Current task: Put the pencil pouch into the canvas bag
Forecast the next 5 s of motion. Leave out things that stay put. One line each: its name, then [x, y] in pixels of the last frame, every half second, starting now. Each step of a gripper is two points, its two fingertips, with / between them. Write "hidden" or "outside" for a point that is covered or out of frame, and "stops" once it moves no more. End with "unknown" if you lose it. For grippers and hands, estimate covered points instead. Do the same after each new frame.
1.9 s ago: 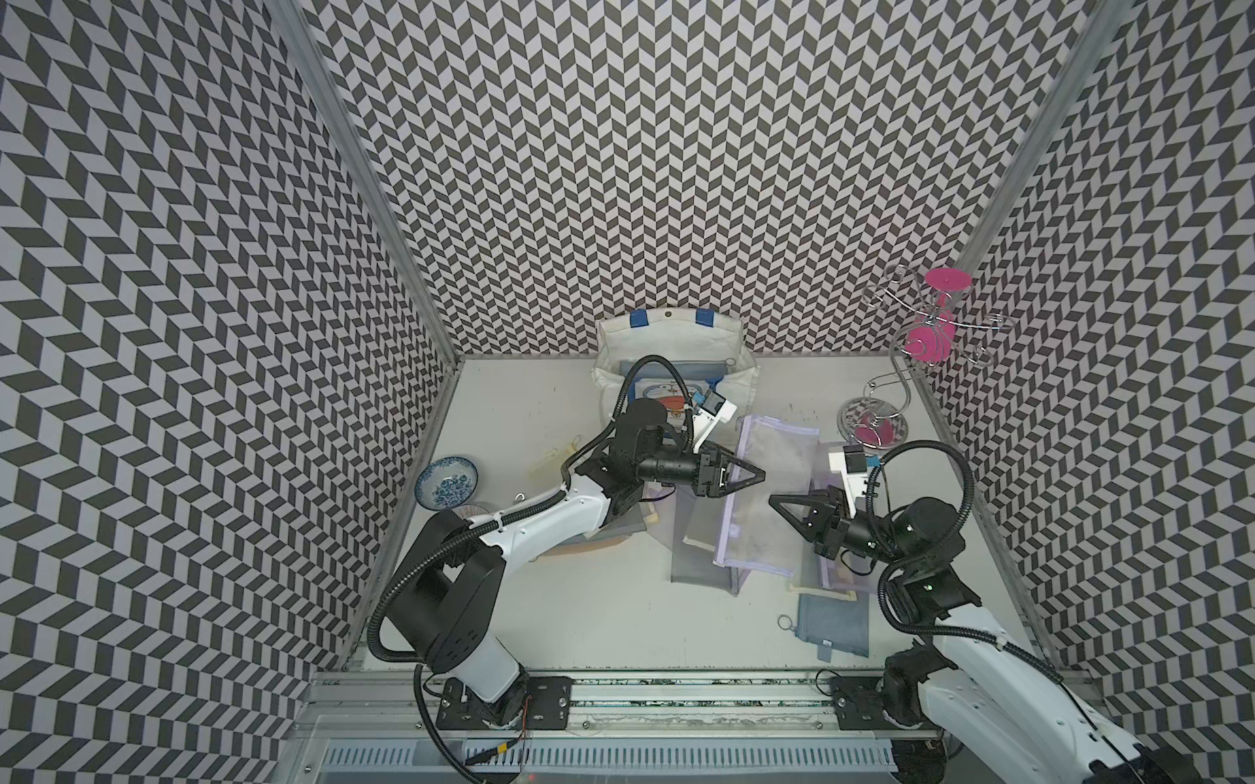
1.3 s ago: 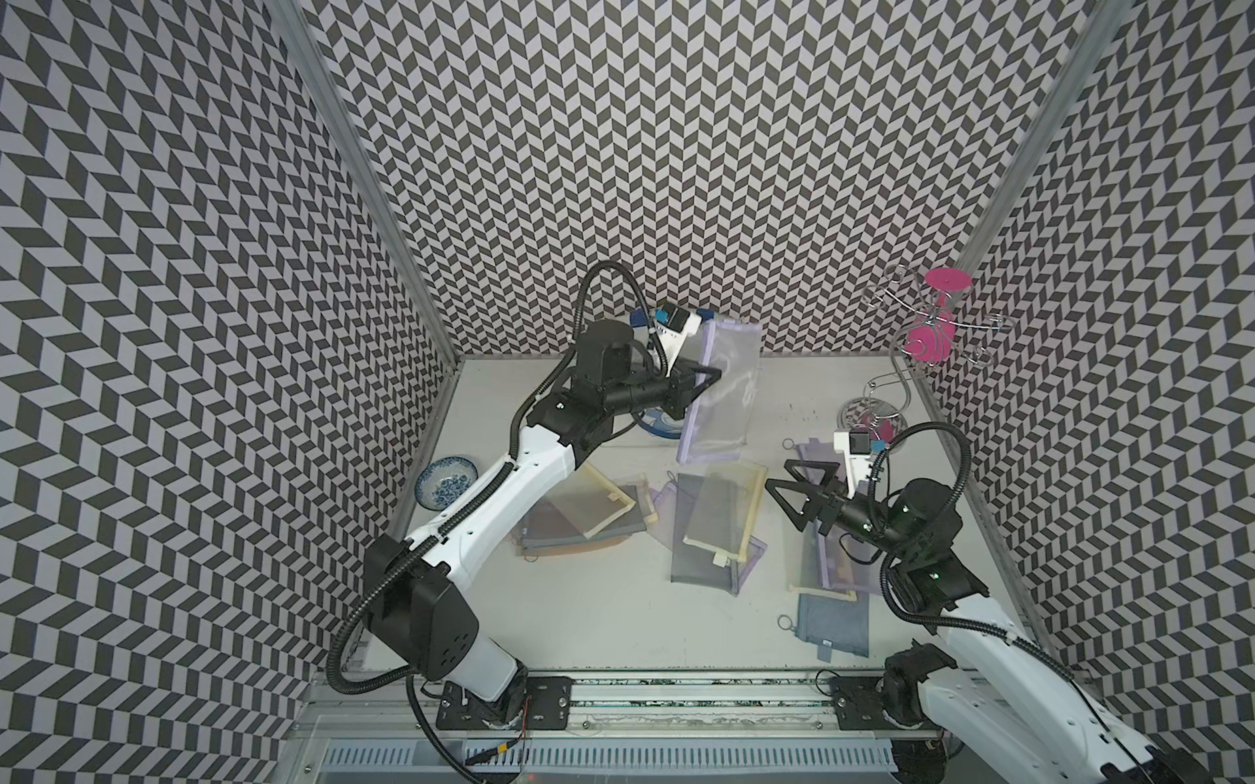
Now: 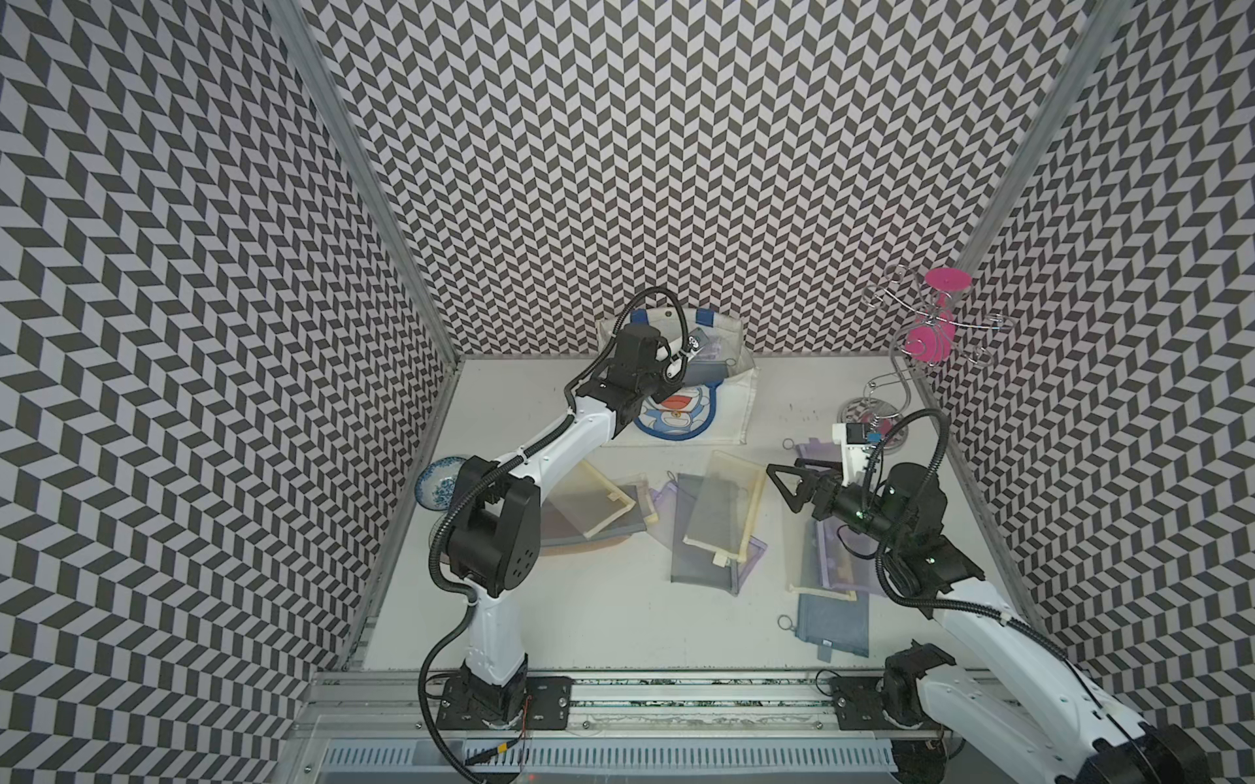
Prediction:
yellow mesh pouch: [724, 508] [724, 508] [724, 508] [724, 508] [724, 508] [724, 508] [720, 508] [720, 505] [736, 490] [747, 441] [725, 410]
left gripper: [690, 357]/[690, 363] [704, 399]/[693, 415] [717, 440]/[696, 468] [723, 488]/[706, 508] [735, 517]/[720, 534] [745, 529]/[731, 545] [720, 503]/[708, 522] [726, 518]/[719, 528] [734, 512]/[730, 519] [737, 470]/[733, 476] [715, 426]/[712, 433]
right gripper: [769, 466]/[792, 510] [765, 478]/[790, 518] [761, 490]/[787, 526] [751, 508]/[777, 537] [744, 513]/[771, 539] [742, 514]/[769, 539] [740, 512]/[769, 539] [738, 512]/[767, 537] [746, 499]/[774, 529] [767, 461]/[794, 504] [764, 459]/[793, 501]

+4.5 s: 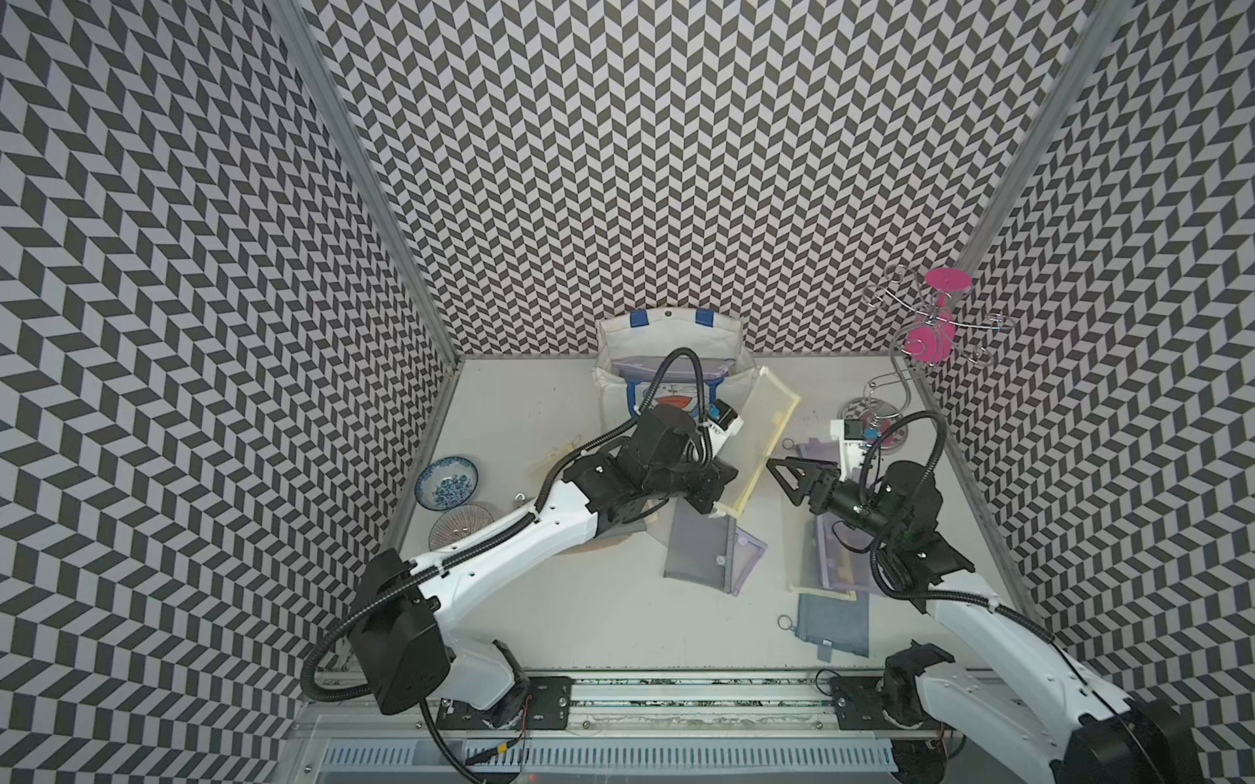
yellow mesh pouch: [747, 441] [725, 410] [703, 379] [686, 363] [676, 368] stops
blue-gray mesh pouch: [702, 529] [702, 529] [702, 529] [702, 529] [702, 529] [702, 529] [702, 529] [703, 528] [705, 524] [707, 495] [710, 430]
left gripper: [737, 470]/[733, 476] [715, 426]/[712, 433] [692, 381]/[691, 389] [672, 352]/[671, 364] [667, 349]/[659, 370] [688, 419]/[665, 459] [698, 502]/[678, 523] [702, 512]/[685, 529] [704, 515]/[694, 526] [711, 494]/[706, 501] [706, 438]/[704, 444]
right gripper: [767, 461]/[794, 504] [764, 459]/[793, 501] [762, 458]/[791, 498] [761, 457]/[790, 496] [763, 456]/[791, 496] [761, 468]/[790, 508] [731, 517]/[761, 545] [723, 529]/[755, 553] [720, 534]/[753, 558] [729, 516]/[761, 547] [742, 486]/[773, 525]

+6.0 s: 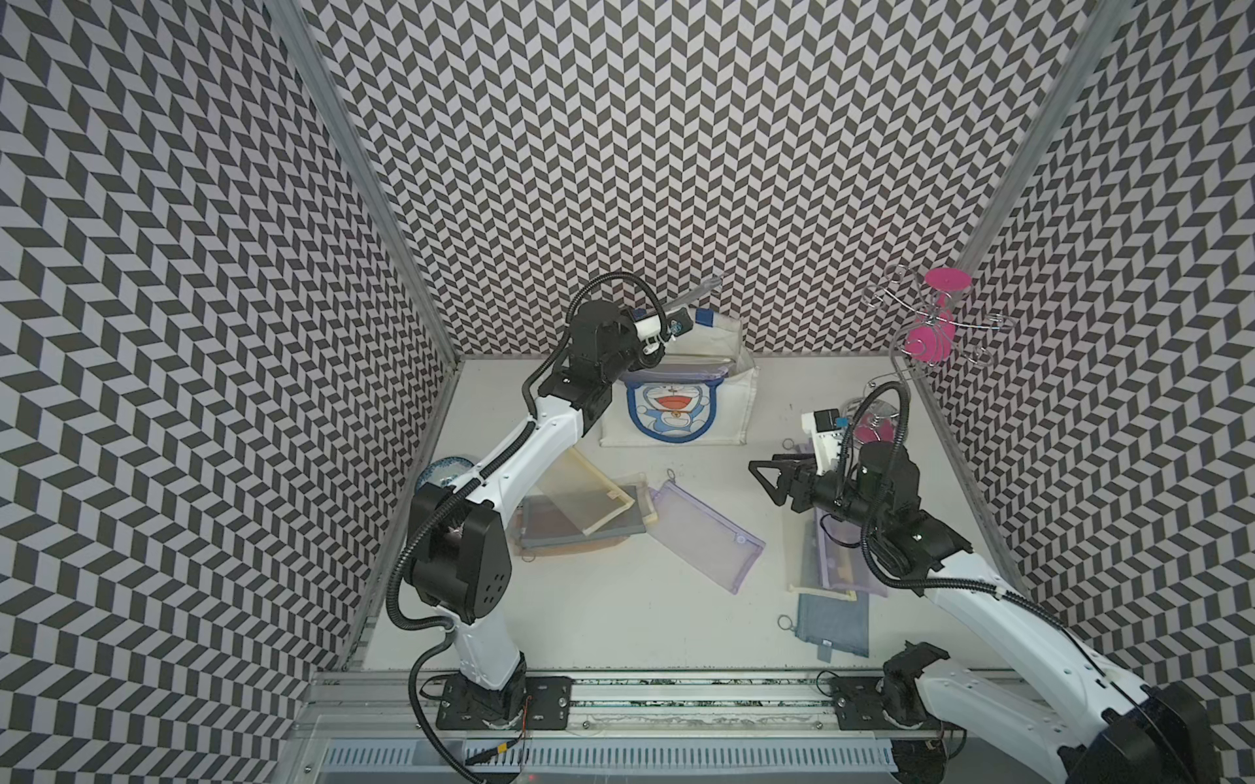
blue-gray mesh pouch: [677, 306] [681, 334] [683, 358] [678, 362] stops
left gripper: [667, 329]/[667, 337] [668, 347]/[668, 355] [669, 364]/[667, 375] [673, 379]/[661, 408] [683, 432]/[661, 474] [698, 523]/[678, 553] [694, 528]/[679, 551] [699, 518]/[687, 537] [688, 524]/[685, 533] [698, 510]/[698, 515] [705, 513]/[705, 519]
right gripper: [747, 465]/[777, 504] [758, 459]/[786, 499] [766, 456]/[793, 497] [760, 464]/[789, 502] [749, 479]/[778, 512] [722, 509]/[751, 530] [715, 517]/[743, 535] [714, 528]/[744, 548] [716, 536]/[742, 557] [730, 514]/[724, 527] [736, 504]/[727, 527]

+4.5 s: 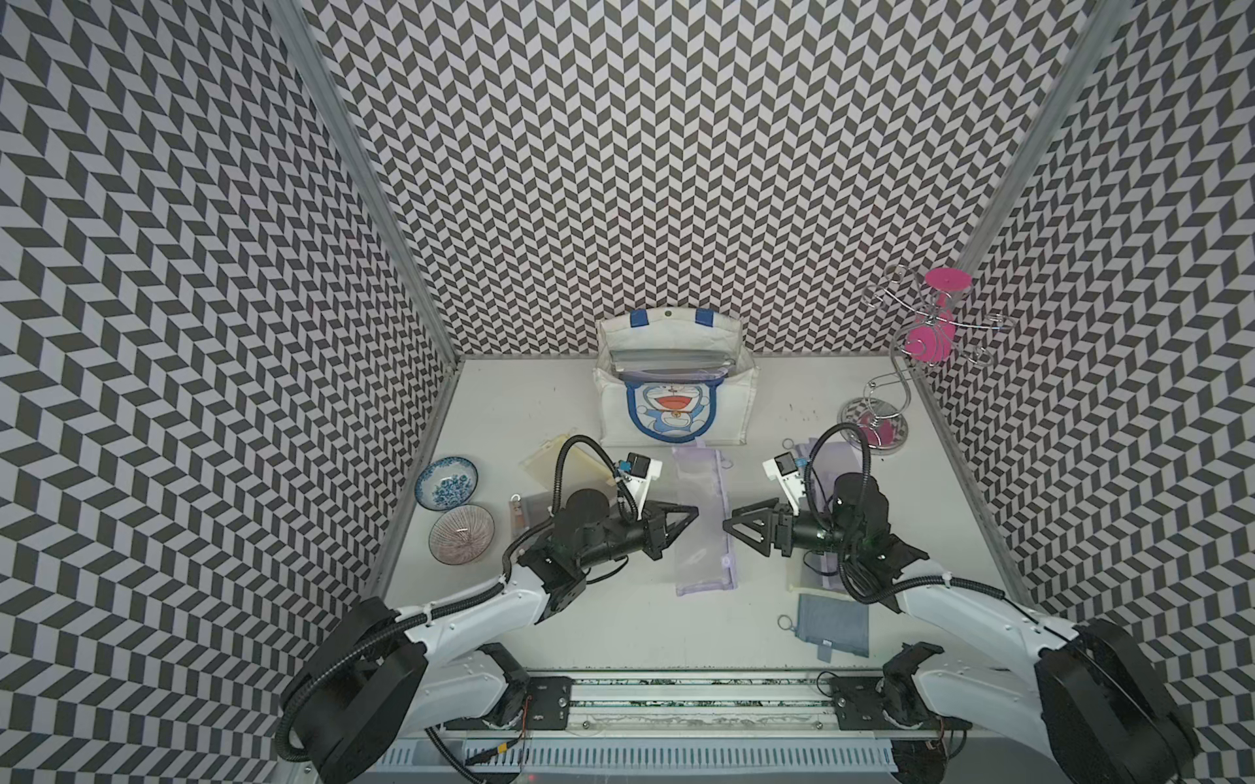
purple mesh pouch: [702, 519] [705, 521] [712, 521] [722, 523] [711, 425] [691, 328] [678, 306] [667, 337] [663, 351] stops
left gripper: [698, 510]/[698, 515] [705, 513]/[705, 519] [709, 518]/[709, 524] [707, 515]/[707, 521] [697, 509]/[682, 539] [687, 508]/[665, 553] [678, 503]/[654, 551] [675, 500]/[652, 551] [667, 495]/[645, 546] [640, 483]/[628, 529] [613, 466]/[605, 508]
right gripper: [730, 514]/[724, 527] [736, 504]/[727, 527] [734, 510]/[729, 521] [730, 508]/[730, 513] [715, 415]/[715, 420] [692, 323]/[693, 329] [687, 326]/[689, 332] [683, 352]/[685, 358] [676, 358]/[678, 364] [665, 362]/[667, 368] [658, 366]/[669, 379]

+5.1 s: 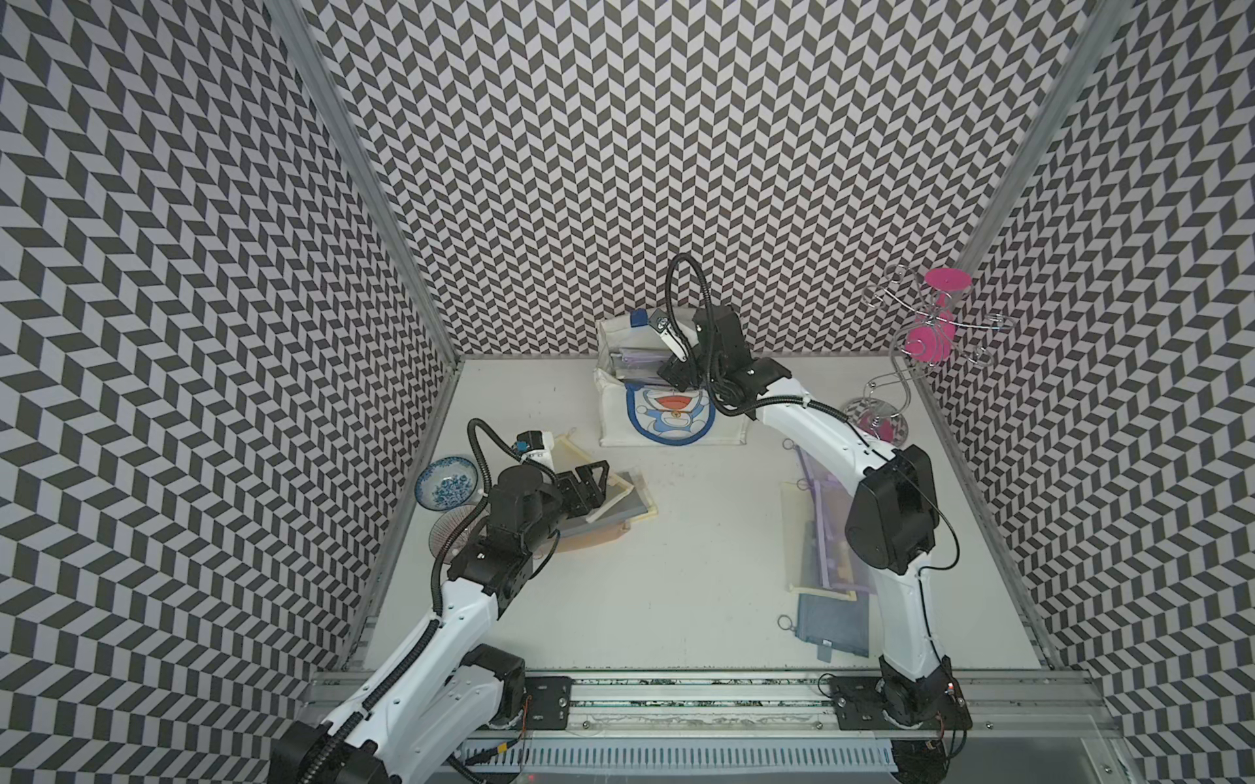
yellow mesh pouch: [577, 480] [577, 480] [577, 480] [577, 480] [567, 473] [554, 464] [584, 424] [643, 362] [689, 339] [684, 350] [682, 358]
left gripper: [608, 463]/[600, 504] [614, 465]/[604, 506] [591, 476]/[580, 507] [572, 486]/[562, 508] [562, 479]/[556, 494] [551, 467]/[550, 477] [581, 424]/[580, 432] [637, 360]/[635, 368] [684, 329]/[682, 337] [678, 345]/[676, 353] [680, 354]/[678, 362]
right gripper: [657, 367]/[671, 382] [651, 351]/[673, 376] [669, 416]/[699, 449] [685, 465]/[721, 504] [691, 463]/[728, 505] [696, 461]/[733, 504] [718, 447]/[750, 493] [751, 425]/[774, 475] [777, 413]/[793, 466] [784, 414]/[798, 466] [789, 412]/[803, 466]

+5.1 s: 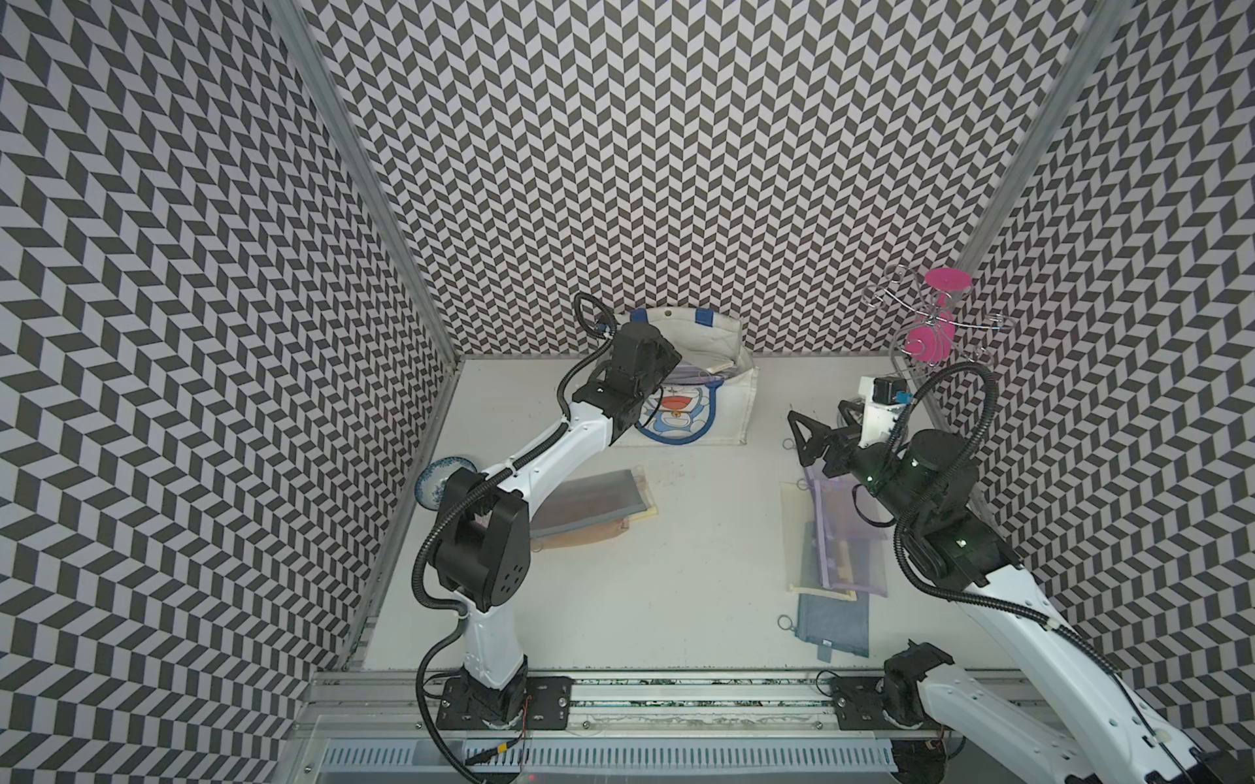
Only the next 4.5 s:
gray mesh pouch: [582, 506] [582, 506] [582, 506] [582, 506] [582, 506] [582, 506] [582, 506] [612, 515] [648, 526] [660, 530]
yellow mesh pouch: [596, 506] [596, 506] [596, 506] [596, 506] [596, 506] [596, 506] [596, 506] [621, 513] [653, 523] [664, 526]
orange mesh pouch: [571, 519] [571, 519] [571, 519] [571, 519] [571, 519] [571, 519] [571, 519] [598, 532] [632, 542] [644, 545]
left gripper: [680, 355]/[678, 363] [691, 350]/[687, 363] [695, 346]/[692, 368] [701, 357]/[695, 378] [689, 349]/[683, 379] [635, 389]/[637, 421] [555, 468]/[573, 494] [608, 496]/[623, 516] [648, 487]/[666, 504] [647, 472]/[663, 491]
right gripper: [790, 412]/[804, 466] [795, 412]/[806, 466] [794, 414]/[807, 468] [789, 419]/[806, 472] [791, 422]/[807, 475] [770, 437]/[792, 489] [730, 463]/[763, 512] [732, 463]/[763, 512] [736, 489]/[764, 534] [723, 525]/[753, 560]

